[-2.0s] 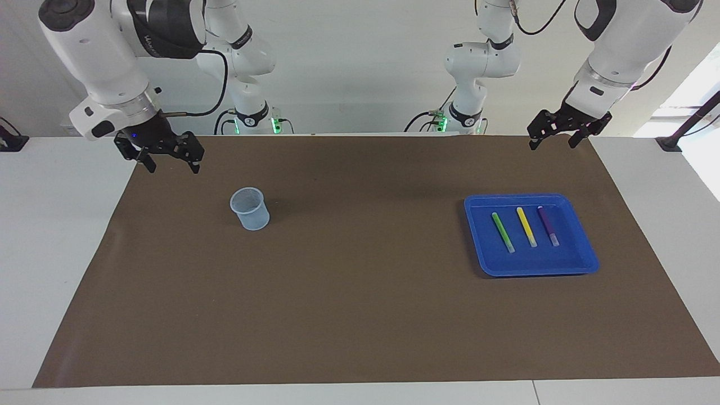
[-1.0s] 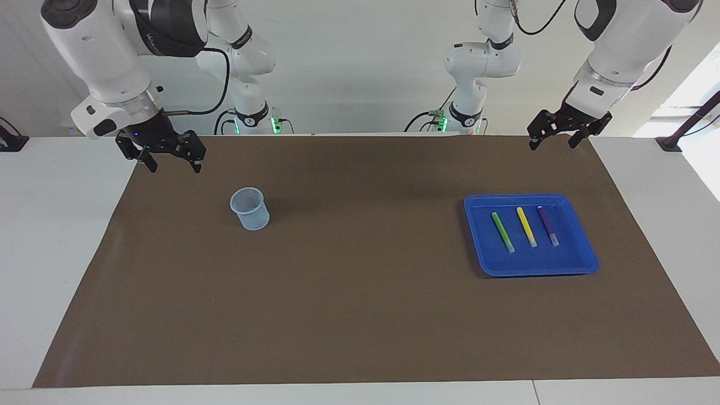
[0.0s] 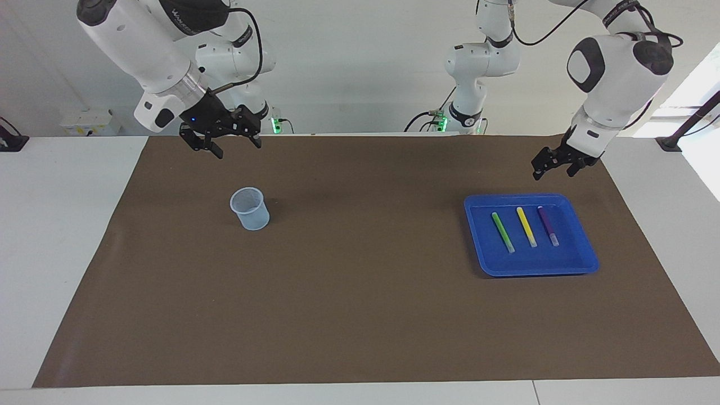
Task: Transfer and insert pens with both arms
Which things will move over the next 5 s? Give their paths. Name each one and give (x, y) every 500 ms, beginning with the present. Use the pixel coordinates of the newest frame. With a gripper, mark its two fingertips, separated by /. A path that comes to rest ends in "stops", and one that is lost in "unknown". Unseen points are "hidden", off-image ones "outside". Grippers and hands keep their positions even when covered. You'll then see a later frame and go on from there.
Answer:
purple pen: (548, 226) (548, 226) (548, 226) (548, 226) (548, 226) (548, 225) (549, 218) (527, 189) (464, 151) (431, 147) (424, 143)
robot's left gripper: (536, 177)/(568, 173) (544, 211)/(573, 211) (538, 224)/(567, 225) (539, 231)/(562, 232) (546, 234)/(554, 235) (546, 235)/(551, 235) (548, 219)/(553, 219) (511, 184)/(514, 181) (470, 162)/(471, 158) (434, 156)/(434, 151) (429, 153)/(429, 148)
robot's right gripper: (223, 156)/(258, 146) (242, 155)/(274, 144) (272, 149)/(298, 143) (310, 145)/(332, 140) (322, 145)/(343, 140) (322, 144)/(343, 140) (323, 143)/(344, 139) (324, 143)/(346, 138) (349, 138)/(370, 133) (379, 127)/(403, 120) (384, 133)/(411, 126)

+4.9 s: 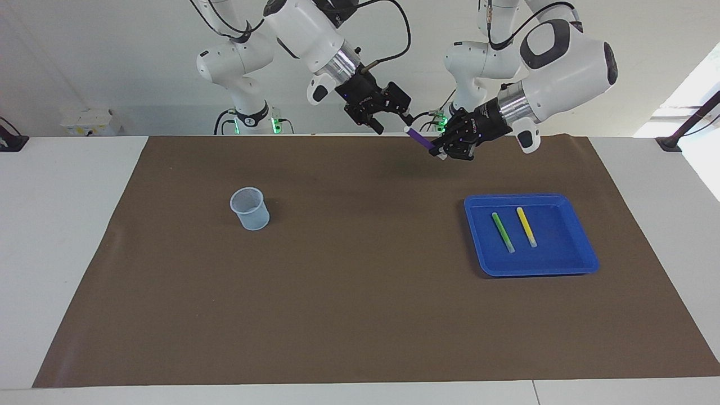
purple pen: (425, 143) (422, 142) (419, 141) (419, 141) (419, 141) (419, 142) (418, 142) (414, 142) (365, 149) (286, 170) (249, 189)
robot's left gripper: (431, 153)/(431, 148) (424, 150)/(424, 144) (424, 151)/(424, 145) (424, 151)/(424, 145) (424, 152)/(424, 146) (425, 152)/(425, 147) (423, 152)/(423, 147) (425, 156)/(424, 144) (431, 162)/(432, 136) (454, 168)/(462, 148) (497, 176)/(514, 167)
robot's right gripper: (383, 133)/(411, 125) (395, 139)/(421, 132) (401, 136)/(422, 131) (396, 141)/(416, 136) (401, 140)/(418, 136) (402, 139)/(417, 136) (408, 137)/(414, 136) (407, 138)/(413, 136) (359, 146)/(365, 144) (282, 169)/(289, 167) (235, 190)/(242, 188)

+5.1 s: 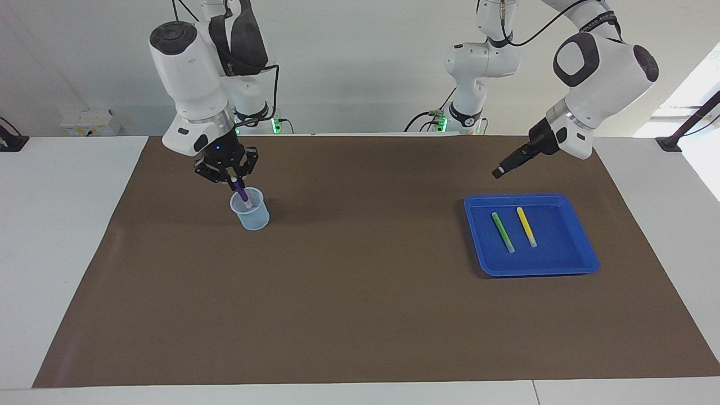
purple pen: (242, 192) (244, 202) (244, 208) (244, 211) (244, 212) (246, 214) (250, 215) stops
yellow pen: (526, 226) (526, 226) (526, 226) (526, 226) (526, 226) (526, 226) (530, 227) (531, 221) (517, 195) (438, 154) (420, 149)
robot's left gripper: (506, 179)/(524, 171) (518, 205)/(542, 202) (519, 215)/(545, 214) (523, 222)/(552, 223) (520, 227)/(546, 231) (521, 233)/(538, 236) (527, 234)/(532, 235) (531, 227)/(537, 228) (501, 197)/(505, 195) (444, 165)/(446, 160) (422, 159)/(423, 154)
robot's right gripper: (235, 194)/(243, 192) (232, 195)/(239, 193) (233, 192)/(241, 190) (226, 185)/(260, 176) (257, 154)/(289, 139) (277, 142)/(304, 131) (302, 139)/(326, 131) (326, 136)/(349, 128) (340, 128)/(364, 121) (353, 124)/(377, 117) (379, 121)/(403, 113)

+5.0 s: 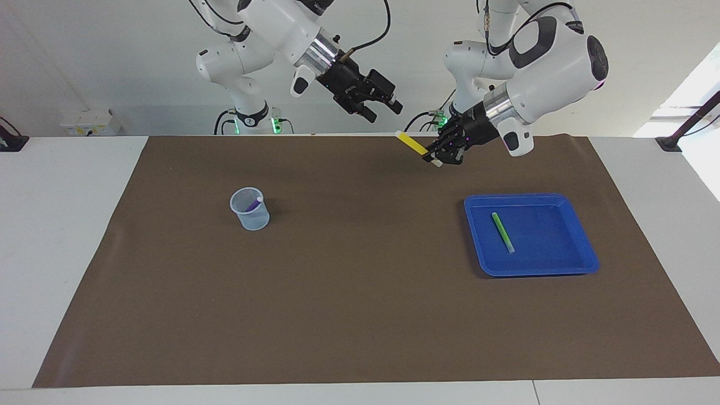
yellow pen: (419, 149) (404, 143) (404, 143) (404, 142) (404, 142) (403, 142) (402, 142) (394, 144) (337, 156) (263, 178) (242, 187)
robot's left gripper: (421, 159)/(422, 153) (411, 153)/(411, 148) (410, 153)/(411, 148) (409, 152)/(410, 147) (409, 152)/(410, 147) (409, 152)/(410, 147) (409, 152)/(410, 147) (413, 160)/(414, 141) (449, 174)/(455, 152) (484, 179)/(502, 168) (499, 209)/(526, 205)
robot's right gripper: (380, 122)/(404, 114) (389, 133)/(406, 128) (389, 135)/(404, 131) (394, 136)/(401, 133) (393, 136)/(402, 133) (389, 138)/(398, 136) (392, 138)/(396, 137) (385, 140)/(390, 139) (310, 161)/(316, 158) (241, 179)/(248, 176) (235, 181)/(241, 178)

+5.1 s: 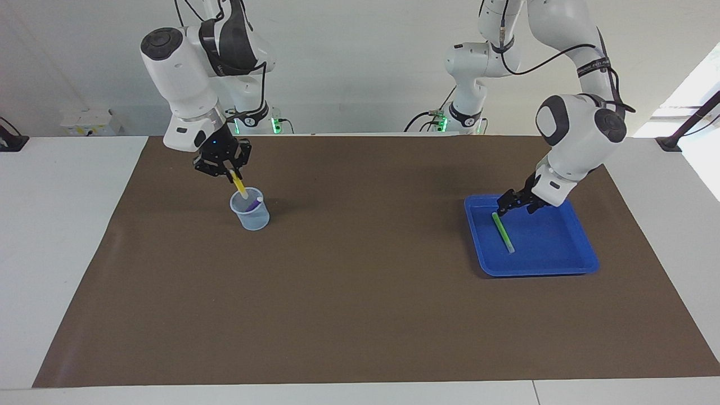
yellow pen: (241, 188) (244, 193) (245, 212) stops
green pen: (503, 232) (503, 232) (503, 232) (501, 233) (503, 229) (485, 203) (461, 173) (430, 150) (410, 140) (403, 137) (403, 137)
robot's left gripper: (500, 214)/(527, 212) (495, 230)/(521, 230) (493, 237)/(515, 236) (499, 238)/(504, 238) (500, 235)/(505, 234) (500, 204)/(504, 202) (461, 173)/(462, 169) (427, 154)/(428, 149) (410, 147)/(411, 142) stops
robot's right gripper: (233, 181)/(240, 179) (239, 189)/(246, 186) (223, 184)/(254, 171) (254, 157)/(285, 138) (310, 140)/(340, 128) (334, 133)/(361, 123) (348, 130)/(373, 120) (361, 129)/(386, 119) (378, 130)/(401, 120) (387, 134)/(405, 127) (393, 133)/(401, 130)

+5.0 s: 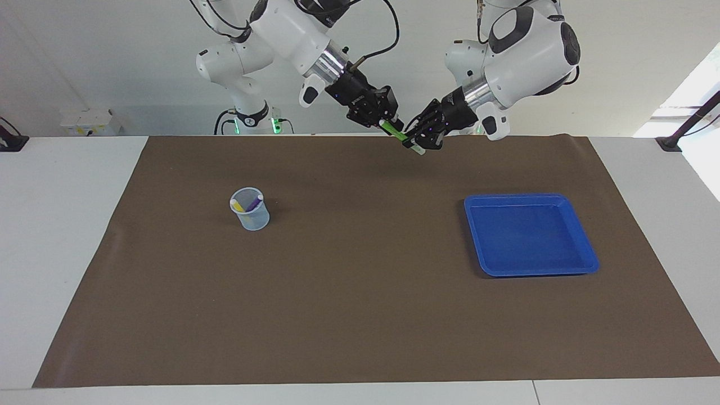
green pen: (403, 137) (401, 137) (365, 146) (272, 167) (240, 181) (246, 200) (252, 210) stops
robot's left gripper: (405, 145)/(405, 140) (403, 145)/(404, 140) (405, 149)/(407, 134) (418, 157)/(421, 130) (426, 162)/(431, 138) (441, 168)/(452, 148) (498, 160)/(526, 149) (516, 131)/(553, 131) (511, 144)/(547, 144) (516, 141)/(553, 141) (516, 142)/(553, 143)
robot's right gripper: (393, 133)/(402, 129) (392, 133)/(397, 131) (365, 142)/(371, 140) (252, 165)/(259, 162) (234, 176)/(240, 174) (234, 187)/(241, 184) (214, 186)/(246, 174) (171, 141)/(213, 131) (152, 152)/(193, 150) (146, 158)/(187, 156) (140, 151)/(183, 150)

